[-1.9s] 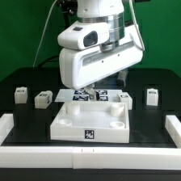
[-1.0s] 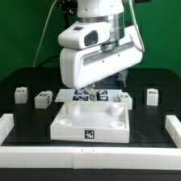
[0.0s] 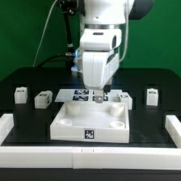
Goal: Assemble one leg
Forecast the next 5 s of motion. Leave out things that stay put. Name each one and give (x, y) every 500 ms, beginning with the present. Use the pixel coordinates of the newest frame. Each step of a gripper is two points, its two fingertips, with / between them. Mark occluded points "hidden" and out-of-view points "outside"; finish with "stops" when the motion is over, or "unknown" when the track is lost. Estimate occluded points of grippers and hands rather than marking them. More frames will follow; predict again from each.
white square tabletop: (91, 122) (91, 122) (92, 122) (92, 123) (93, 123) (114, 127) (128, 130) (131, 130) (134, 130) stops
gripper: (101, 100)/(109, 92) (101, 107)/(101, 98) (102, 115)/(103, 104) (102, 112)/(102, 108) (102, 110)/(102, 109) (113, 114)/(112, 113) (134, 119)/(133, 118) (137, 122)/(136, 117) (138, 125)/(135, 114) (137, 114)/(136, 104) (134, 98)/(137, 90)

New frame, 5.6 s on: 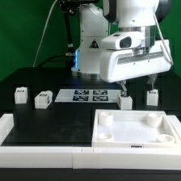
white table leg with tags: (152, 97) (152, 97) (152, 97) (152, 97) (152, 97) (152, 97) (152, 97) (152, 95) (152, 85) (152, 78) (150, 81)
gripper: (128, 96)/(148, 91) (136, 93)/(161, 91) (136, 93)/(161, 92) (140, 89)/(164, 88) (139, 91)/(162, 91) (141, 95)/(164, 95) (140, 96)/(162, 96) (146, 96)/(156, 96) (146, 83)/(156, 82) (148, 78)/(159, 76) (141, 82)/(153, 80)

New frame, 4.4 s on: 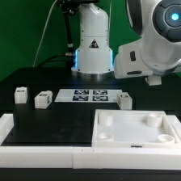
white table leg with tags: (153, 77) (150, 80) (147, 83) (151, 87) (158, 93) (161, 101) (164, 110) (165, 114) (168, 115) (169, 116) (169, 118)
gripper: (147, 76)/(159, 75) (143, 83)/(155, 81) (140, 81)/(153, 80) (139, 82)/(152, 81) (149, 90)/(163, 88) (149, 92)/(164, 90) (155, 102)/(169, 100) (155, 112)/(170, 110) (155, 112)/(170, 110) (160, 112)/(175, 110) (157, 119)/(171, 117)

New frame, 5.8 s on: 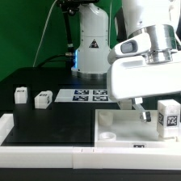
gripper: (150, 121)/outside (151, 107)/outside (155, 109)/outside (152, 109)/outside (156, 114)/outside (161, 112)/(176, 109) (162, 111)/(178, 114) (165, 110)/outside (157, 109)/outside (152, 116)/outside (153, 119)/(175, 110)

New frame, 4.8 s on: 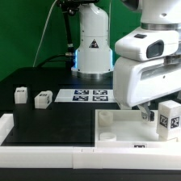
gripper: (151, 120)/(177, 110) (158, 117)/(170, 113) (160, 116)/(177, 115) (163, 114)/(178, 118) (158, 113)/outside (161, 115)/outside (160, 119)/outside (165, 117)/outside (160, 116)/(177, 117) (164, 116)/(179, 120) (159, 115)/outside

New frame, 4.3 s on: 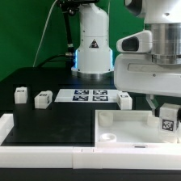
gripper: (162, 117)/(178, 119) (164, 115)/outside (155, 116)/outside (157, 121)/outside (162, 121)/(179, 117) (164, 119)/(179, 119) (165, 118)/(179, 121) (160, 116)/outside (157, 119)/outside (155, 123)/outside (162, 122)/(176, 120)

